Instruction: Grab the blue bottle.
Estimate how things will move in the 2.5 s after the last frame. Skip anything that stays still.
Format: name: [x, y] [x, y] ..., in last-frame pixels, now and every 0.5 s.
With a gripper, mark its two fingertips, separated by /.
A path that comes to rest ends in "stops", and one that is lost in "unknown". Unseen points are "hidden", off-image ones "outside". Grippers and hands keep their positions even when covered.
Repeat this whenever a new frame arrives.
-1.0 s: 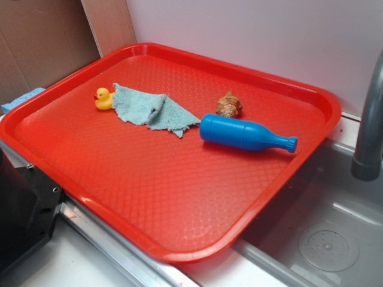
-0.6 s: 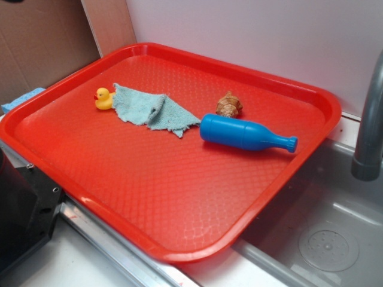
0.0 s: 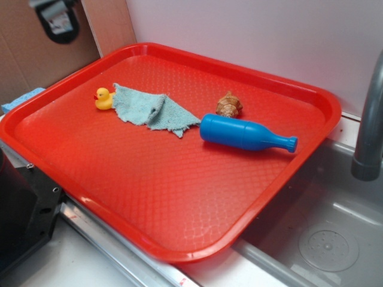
blue plastic bottle: [244, 134] [244, 134] [244, 134] [248, 129] [225, 109] [202, 90]
robot's right gripper: [67, 14]/[74, 34] [164, 50]/[166, 81] [236, 88]/[235, 121] [257, 117]/[253, 151] [257, 130]/[252, 157] [198, 77]/[207, 103]

